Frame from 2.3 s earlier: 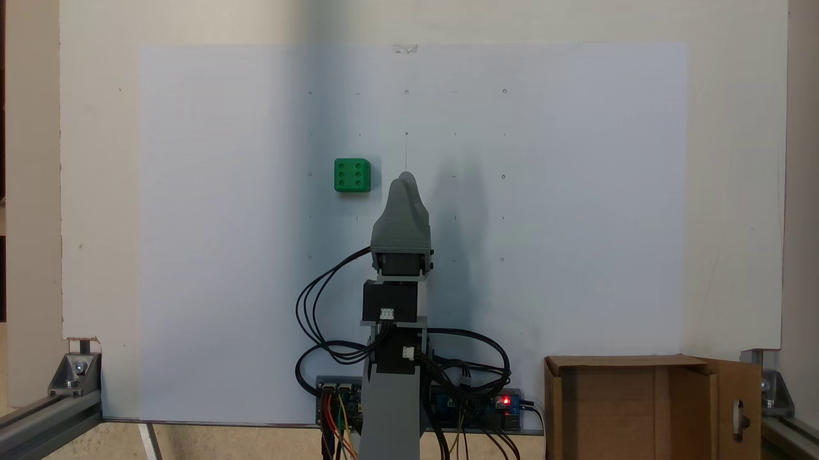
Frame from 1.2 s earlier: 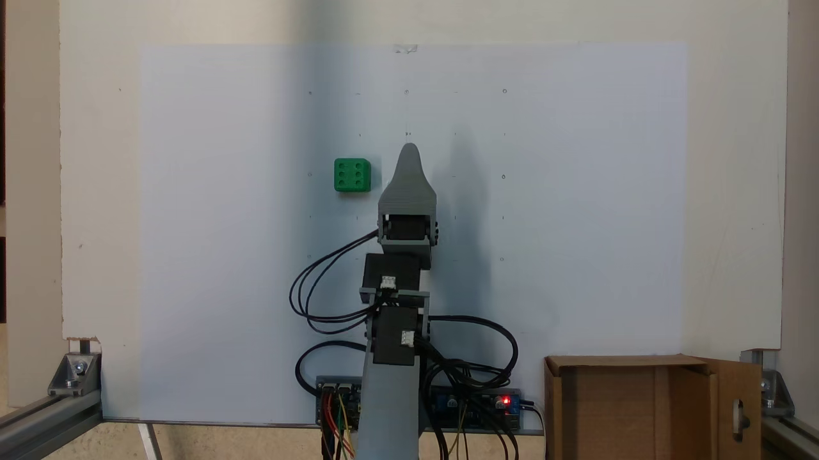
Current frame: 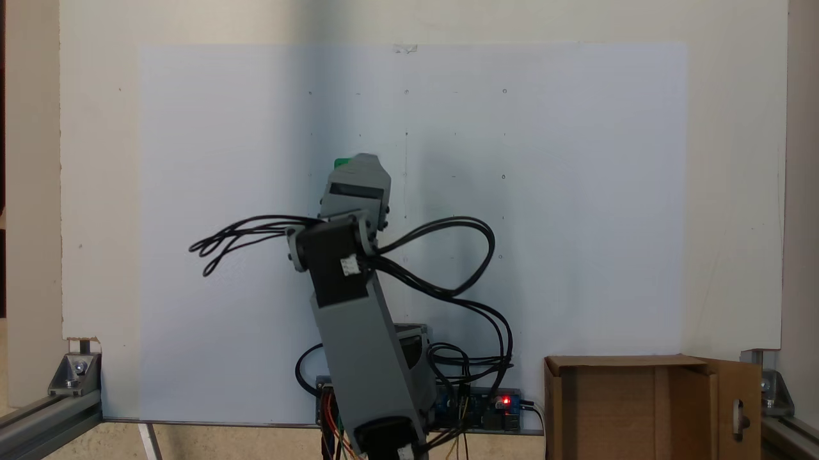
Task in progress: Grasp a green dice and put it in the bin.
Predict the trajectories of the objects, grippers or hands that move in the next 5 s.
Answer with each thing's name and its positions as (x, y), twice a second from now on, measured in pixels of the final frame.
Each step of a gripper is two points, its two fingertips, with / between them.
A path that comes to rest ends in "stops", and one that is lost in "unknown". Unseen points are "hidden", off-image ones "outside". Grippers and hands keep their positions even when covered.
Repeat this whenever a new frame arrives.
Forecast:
gripper: (369, 175)/(359, 229) (362, 160)/(351, 213) (362, 153)/(351, 205) (362, 154)/(351, 205) (359, 161)/(350, 209) (359, 158)/(351, 205) (359, 161)/(351, 207) (360, 167)/(353, 212) (358, 162)/(351, 206) (353, 171)/(349, 195) (356, 173)/(353, 197)

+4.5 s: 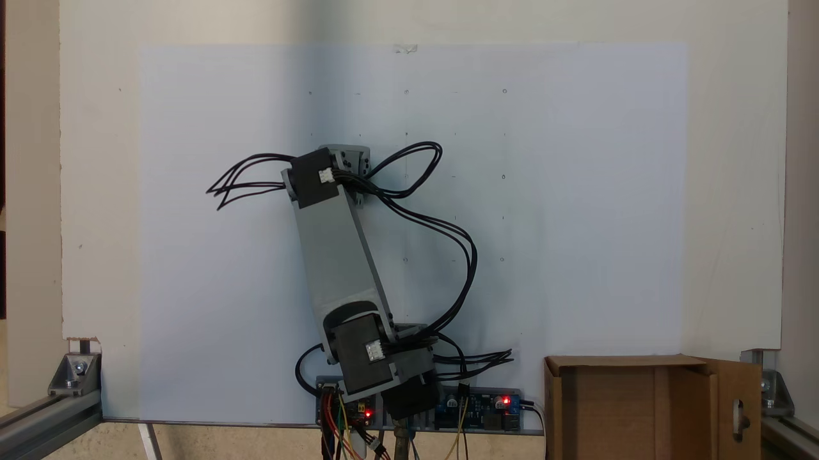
green dice: hidden hidden hidden hidden hidden (657, 373) (647, 417) (641, 443) hidden (609, 425) (609, 425)
gripper: (353, 171)/(349, 195) (356, 173)/(353, 197) (386, 146)/(376, 172) (456, 154)/(438, 179) (603, 233)/(575, 248) (696, 371)/(660, 369) (681, 437)/(647, 431) (722, 447)/(650, 434) (718, 272)/(647, 293) (484, 51)/(463, 114) (404, 45)/(400, 109)

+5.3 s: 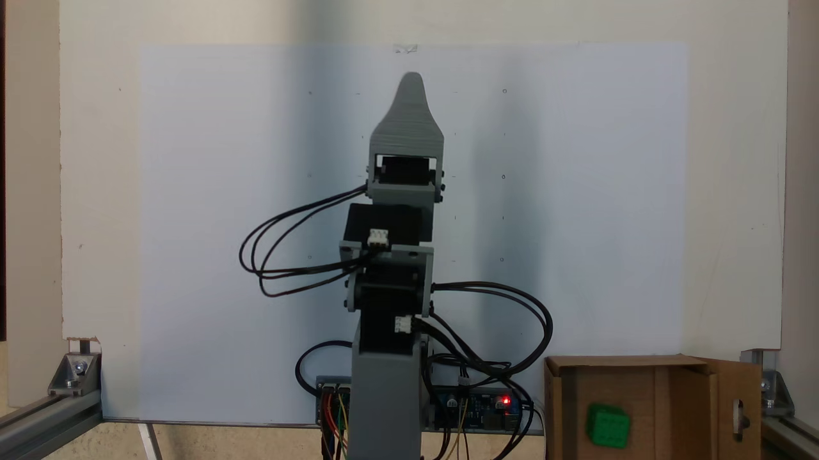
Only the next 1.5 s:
gripper: (406, 71)/(402, 129) (415, 163)/(410, 208) (411, 201)/(408, 237) (407, 181)/(406, 206)

